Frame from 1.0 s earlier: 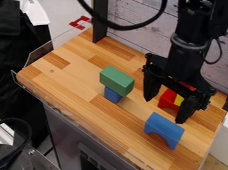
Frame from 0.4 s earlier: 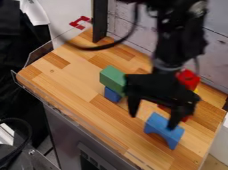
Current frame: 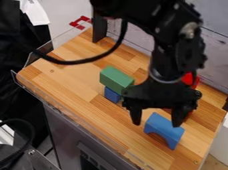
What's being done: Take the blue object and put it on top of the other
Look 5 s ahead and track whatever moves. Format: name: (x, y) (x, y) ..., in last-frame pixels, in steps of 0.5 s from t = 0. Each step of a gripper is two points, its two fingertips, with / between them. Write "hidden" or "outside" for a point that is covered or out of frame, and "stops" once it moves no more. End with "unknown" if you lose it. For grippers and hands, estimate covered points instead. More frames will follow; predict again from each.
blue arch block: (164, 130) (164, 130) (164, 130) (164, 130) (164, 130) (164, 130) (164, 130) (161, 118) (152, 99) (137, 83) (127, 75)
black robot gripper: (137, 125)/(176, 127) (154, 131)/(189, 123) (167, 137)/(194, 122) (166, 143)/(189, 123) (163, 145)/(182, 123) (160, 146)/(177, 123) (160, 144)/(171, 128) (156, 129)/(169, 117) (145, 108)/(161, 98) (131, 91)/(147, 82) (120, 83)/(136, 73)

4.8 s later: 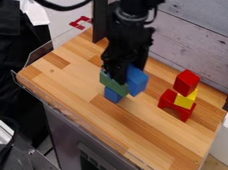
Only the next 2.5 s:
blue arch block: (128, 77) (124, 73) (121, 70) (119, 69) stops
black robot gripper: (121, 84)/(138, 75) (119, 80)/(134, 70) (116, 78)/(130, 67) (114, 76)/(128, 66) (111, 77)/(129, 65) (105, 66)/(127, 53)

